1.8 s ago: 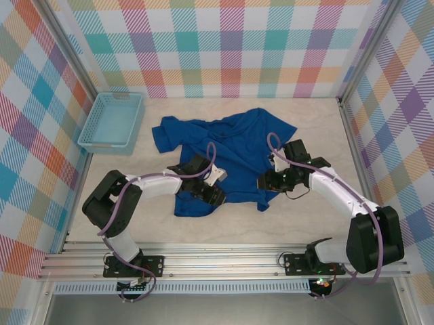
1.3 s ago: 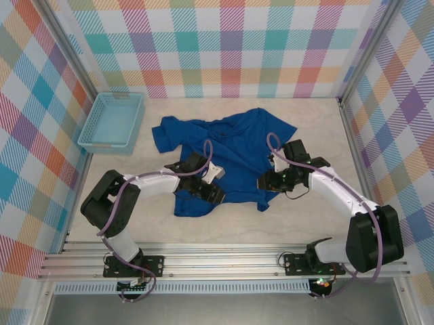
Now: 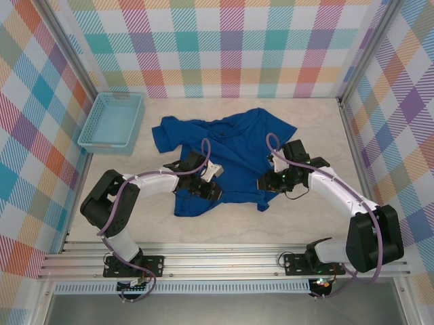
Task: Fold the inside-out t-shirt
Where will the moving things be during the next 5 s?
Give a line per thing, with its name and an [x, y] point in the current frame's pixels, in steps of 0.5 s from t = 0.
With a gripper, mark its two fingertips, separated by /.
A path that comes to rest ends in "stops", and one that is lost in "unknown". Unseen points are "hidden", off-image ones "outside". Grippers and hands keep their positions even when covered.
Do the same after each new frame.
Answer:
robot's left gripper: [218, 195]/[219, 195] [220, 190]/[221, 190] [219, 186]/[220, 187] [217, 190]/[218, 190] [219, 191]/[219, 191] [218, 176]/[218, 176] [213, 172]/[214, 172] [215, 162]/[215, 162] [206, 165]/[206, 165] stops
robot's right gripper: [258, 187]/[263, 188] [250, 190]/[255, 190] [235, 197]/[239, 196] [236, 196]/[240, 195] [237, 196]/[241, 195] [226, 201]/[230, 199] [231, 192]/[239, 188] [222, 191]/[235, 184] [240, 181]/[240, 180] [224, 206]/[234, 199] [223, 213]/[231, 208]

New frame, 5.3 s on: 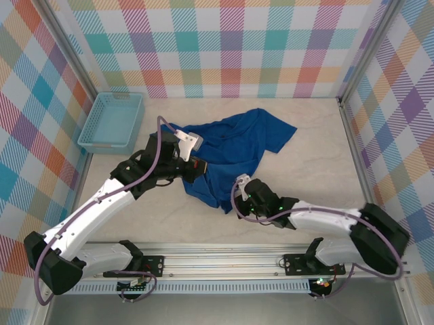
robot's left gripper: [206, 165]/[206, 165] [208, 173]/[208, 173] [226, 175]/[226, 175] [228, 165]/[228, 165] [223, 159]/[223, 159] [220, 159]/[220, 159] [223, 155]/[223, 155] [222, 157]/[222, 157] [216, 157]/[216, 157] [233, 153]/[233, 153] [230, 143]/[230, 143]
robot's right gripper: [233, 200]/[233, 200] [278, 171]/[278, 171] [289, 166]/[290, 166] [246, 195]/[255, 190] [229, 191]/[231, 190] [230, 170]/[232, 169] [226, 173]/[228, 171] [219, 170]/[222, 168] [224, 166]/[227, 164] [219, 152]/[224, 150] [219, 153]/[229, 152]

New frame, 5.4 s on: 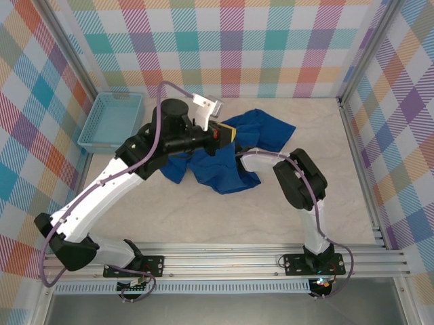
robot's left gripper: [235, 132]/[235, 132] [225, 113]/[225, 114] [211, 142]/[230, 151] [215, 148]/[227, 151] [220, 149]/[220, 149] [222, 126]/[222, 126] [228, 109]/[228, 109] [218, 104]/[219, 104] [188, 110]/[188, 110] [148, 135]/[148, 134] [162, 144]/[176, 141]
robot's right gripper: [215, 155]/[229, 153] [217, 151]/[232, 148] [215, 153]/[230, 151] [215, 153]/[230, 151] [215, 153]/[230, 151] [213, 156]/[229, 153] [205, 155]/[223, 151] [211, 154]/[230, 150] [227, 159]/[227, 159] [231, 154]/[231, 154] [228, 154]/[229, 154]

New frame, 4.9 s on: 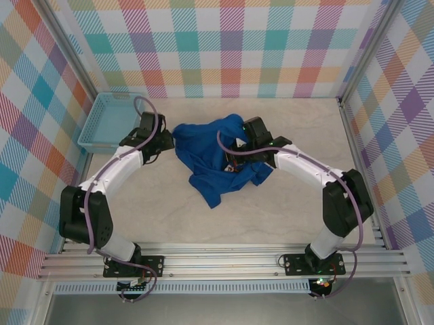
blue t-shirt: [218, 156] [226, 157] [225, 156] [223, 160] [224, 166] [226, 168] [226, 168] [227, 172] [227, 172] [228, 159] [230, 152]
robot's left gripper: [162, 140]/[167, 139] [200, 135]/[219, 141] [210, 121]/[210, 121] [200, 125]/[200, 125] [187, 153]/[195, 150] [202, 146]/[214, 150] [217, 154]/[218, 155] [220, 150]/[220, 150] [213, 146]/[213, 146] [196, 156]/[196, 156] [190, 175]/[195, 174]
robot's right gripper: [229, 155]/[229, 155] [226, 155]/[226, 155] [228, 161]/[228, 161] [223, 166]/[223, 166] [228, 153]/[229, 153] [224, 155]/[224, 155] [224, 155]/[225, 155] [231, 160]/[233, 158] [233, 161]/[233, 161] [235, 134]/[235, 134] [240, 115]/[240, 115]

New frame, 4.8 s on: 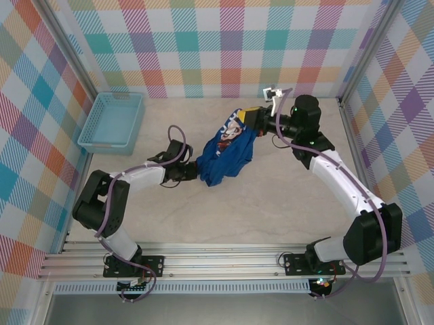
blue t-shirt: [228, 150] [235, 160] [236, 162] [234, 157] [231, 152] [211, 152] [188, 154] [185, 153] [195, 147] [204, 137] [212, 159]
robot's left gripper: [193, 173]/[193, 173] [186, 156]/[200, 154] [214, 159]/[225, 161] [228, 156]/[228, 156] [184, 130]/[184, 130] [178, 116]/[178, 116] [179, 102]/[179, 102] [180, 102]/[180, 102] [137, 94]/[137, 94] [132, 81]/[132, 81] [202, 106]/[202, 106]
robot's right gripper: [240, 113]/[240, 113] [240, 126]/[240, 126] [239, 134]/[239, 134] [243, 131]/[243, 131] [257, 125]/[257, 125] [244, 135]/[244, 135] [235, 153]/[245, 151] [208, 170]/[216, 173] [269, 139]/[269, 139] [293, 139]/[299, 141] [229, 146]/[242, 137]

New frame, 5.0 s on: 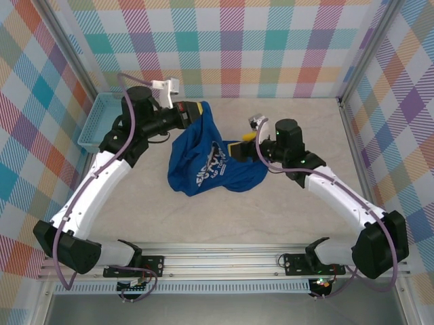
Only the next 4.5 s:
blue t-shirt: [212, 159] [214, 158] [225, 154] [245, 162] [244, 162] [244, 162] [240, 152] [237, 138] [249, 155] [256, 165]
robot's left gripper: [201, 106]/[201, 106] [204, 110]/[204, 110] [189, 116]/[202, 116] [214, 155]/[225, 157] [226, 148]/[232, 148] [228, 147]/[234, 146] [216, 121]/[216, 121] [236, 101]/[236, 101] [230, 106]/[230, 107] [194, 175]/[194, 175]
robot's right gripper: [230, 145]/[243, 138] [211, 133]/[213, 131] [250, 113]/[250, 113] [250, 120]/[250, 120] [249, 120]/[250, 120] [249, 121]/[249, 121] [262, 112]/[262, 112] [295, 72]/[295, 72] [258, 37]/[258, 37] [220, 155]/[230, 151]

